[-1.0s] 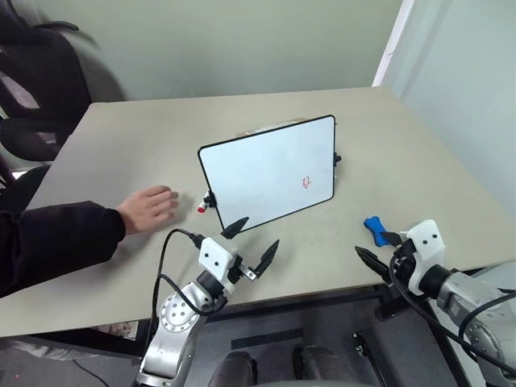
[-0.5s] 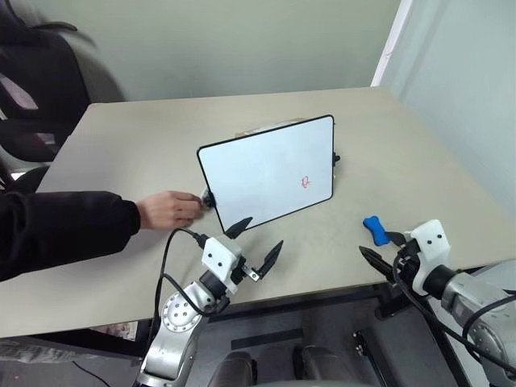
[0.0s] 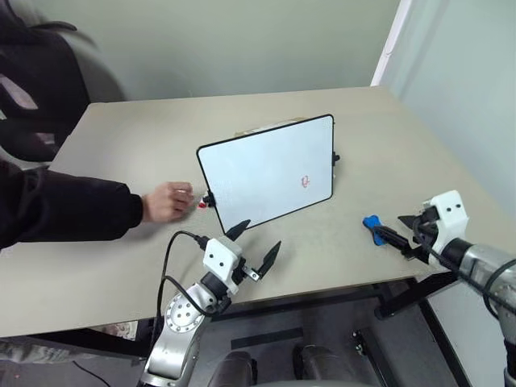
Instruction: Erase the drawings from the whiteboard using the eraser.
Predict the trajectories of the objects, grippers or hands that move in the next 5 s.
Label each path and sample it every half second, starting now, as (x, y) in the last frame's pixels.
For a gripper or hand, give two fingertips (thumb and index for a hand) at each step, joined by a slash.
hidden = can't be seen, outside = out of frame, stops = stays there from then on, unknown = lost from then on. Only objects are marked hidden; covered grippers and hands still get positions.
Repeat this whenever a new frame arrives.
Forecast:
blue bone-shaped eraser: (377, 231) (377, 231) (377, 231) (377, 231) (378, 231) (377, 231) (362, 202) (330, 180) (303, 187) (307, 186) (302, 190)
right gripper: (373, 227)/(397, 217) (374, 226)/(397, 219) (369, 229)/(393, 223) (366, 227)/(389, 222) (371, 231)/(381, 227) (371, 231)/(381, 227) (357, 204)/(366, 199) (324, 182)/(333, 178) (298, 189)/(307, 184) (302, 188)/(311, 184) (296, 192)/(306, 188)
human hand: (187, 191)/(193, 190) (137, 181)/(146, 185) outside outside outside outside outside outside outside outside outside

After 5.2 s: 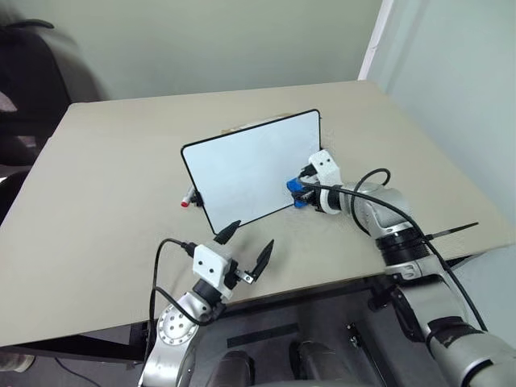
blue bone-shaped eraser: (298, 193) (296, 187) (296, 187) (299, 195) (296, 188) (294, 182) (298, 181) (305, 182) (315, 189) (346, 202) (380, 216)
right gripper: (292, 194)/(302, 190) (290, 189)/(300, 185) (290, 189)/(300, 185) (292, 196)/(303, 192) (290, 190)/(301, 186) (289, 184)/(298, 180) (293, 183)/(302, 179) (299, 185)/(309, 180) (309, 191)/(319, 186) (339, 204)/(350, 200) (373, 217)/(384, 214)

